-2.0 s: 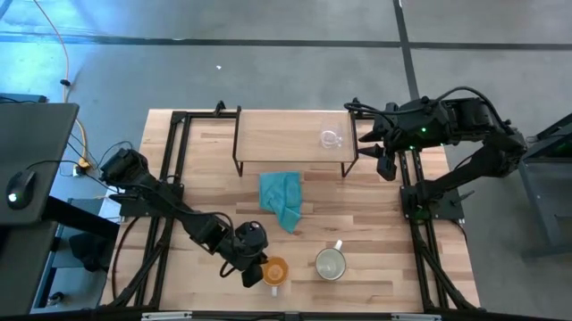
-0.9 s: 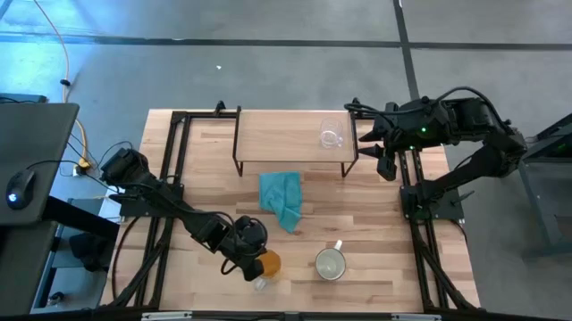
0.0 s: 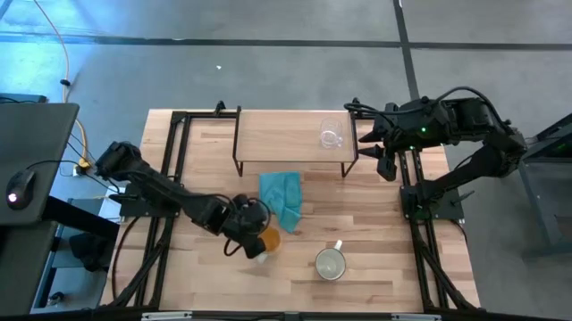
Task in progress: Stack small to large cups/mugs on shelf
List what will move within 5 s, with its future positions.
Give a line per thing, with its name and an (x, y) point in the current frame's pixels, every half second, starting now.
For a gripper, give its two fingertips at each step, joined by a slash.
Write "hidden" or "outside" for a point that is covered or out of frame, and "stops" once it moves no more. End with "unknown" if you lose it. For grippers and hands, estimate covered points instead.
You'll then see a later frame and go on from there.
white mug with orange interior: (267, 241) (272, 219) (277, 197) (282, 157) (285, 134) (288, 129) stops
robot's left gripper: (265, 226)/(265, 226) (269, 210)/(269, 210) (275, 181)/(275, 181) (279, 141)/(279, 141) (278, 117)/(278, 117) (284, 119)/(284, 119) stops

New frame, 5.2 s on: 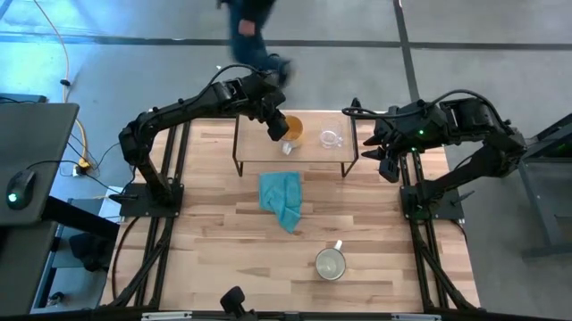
robot's left gripper: (284, 117)/(285, 118) (284, 117)/(285, 118) (284, 117)/(285, 119) (284, 117)/(285, 119) (282, 116)/(285, 120) (281, 113)/(285, 119) (277, 106)/(281, 111) (262, 141)/(264, 147) (265, 178)/(265, 185) (294, 211)/(292, 220) (312, 235)/(311, 243)
robot's right gripper: (363, 155)/(364, 146) (363, 155)/(364, 146) (363, 155)/(364, 146) (363, 155)/(364, 146) (363, 155)/(364, 146) (363, 155)/(364, 146) (363, 155)/(364, 146) (363, 157)/(364, 148) (366, 166)/(369, 159) (362, 168)/(364, 160) (363, 169)/(364, 160)

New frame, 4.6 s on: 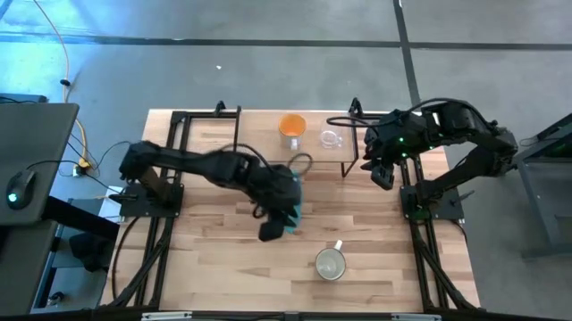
large pale yellow mug: (331, 263) (331, 263) (331, 263) (331, 263) (331, 263) (328, 264) (324, 265) (319, 256) (313, 248) (307, 244) (304, 245)
robot's left gripper: (297, 217)/(296, 225) (317, 236)/(316, 244) (324, 248)/(324, 255) (327, 246)/(328, 254) (325, 247)/(326, 254) (323, 249)/(325, 256) (323, 250)/(324, 252) (317, 241)/(318, 242) (311, 231)/(311, 231) (301, 229)/(301, 229) (301, 234)/(301, 236)
robot's right gripper: (362, 168)/(364, 160) (363, 169)/(364, 160) (367, 166)/(368, 157) (373, 163)/(374, 154) (374, 163)/(374, 153) (373, 162)/(374, 153) (373, 162)/(374, 153) (373, 162)/(374, 153) (373, 162)/(374, 153) (374, 167)/(374, 157) (374, 168)/(374, 159)

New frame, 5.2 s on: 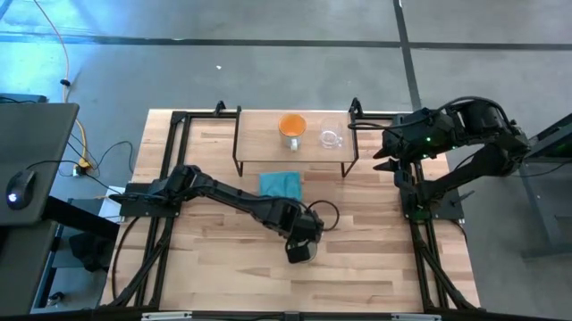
large pale yellow mug: (303, 247) (294, 229) (285, 211) (272, 189) (258, 162) (255, 151) (255, 150) (254, 150) (256, 167) (261, 196) (262, 214)
robot's left gripper: (302, 234)/(302, 234) (296, 226)/(296, 226) (285, 207)/(285, 207) (267, 179)/(267, 180) (252, 148)/(252, 148) (248, 132)/(248, 132) (247, 123)/(247, 123) (246, 129)/(246, 129) (258, 147)/(258, 147) (268, 179)/(268, 179) (271, 201)/(271, 201)

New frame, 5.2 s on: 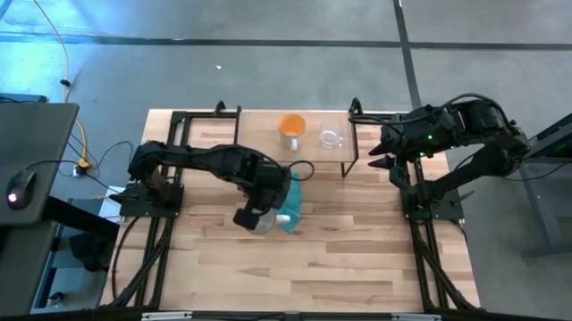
large pale yellow mug: (261, 218) (255, 205) (256, 184) (259, 193) (257, 173) (254, 153) (252, 138) (251, 132) stops
robot's left gripper: (270, 205)/(270, 205) (264, 193)/(264, 194) (264, 170)/(264, 170) (268, 178)/(268, 178) (263, 152)/(263, 152) (258, 132)/(258, 133) (255, 126)/(255, 126) (251, 119)/(251, 119) stops
robot's right gripper: (369, 165)/(370, 156) (369, 165)/(370, 156) (365, 166)/(366, 157) (360, 167)/(361, 159) stops

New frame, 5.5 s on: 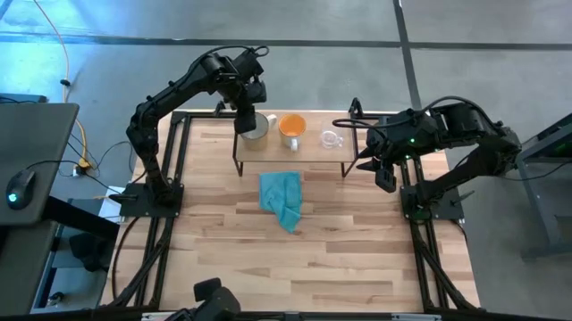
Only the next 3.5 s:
robot's left gripper: (254, 116)/(254, 116) (253, 113)/(254, 115) (251, 115)/(252, 117) (251, 115)/(251, 116) (252, 112)/(252, 116) (252, 112)/(252, 117) (252, 110)/(252, 118) (252, 104)/(253, 112)

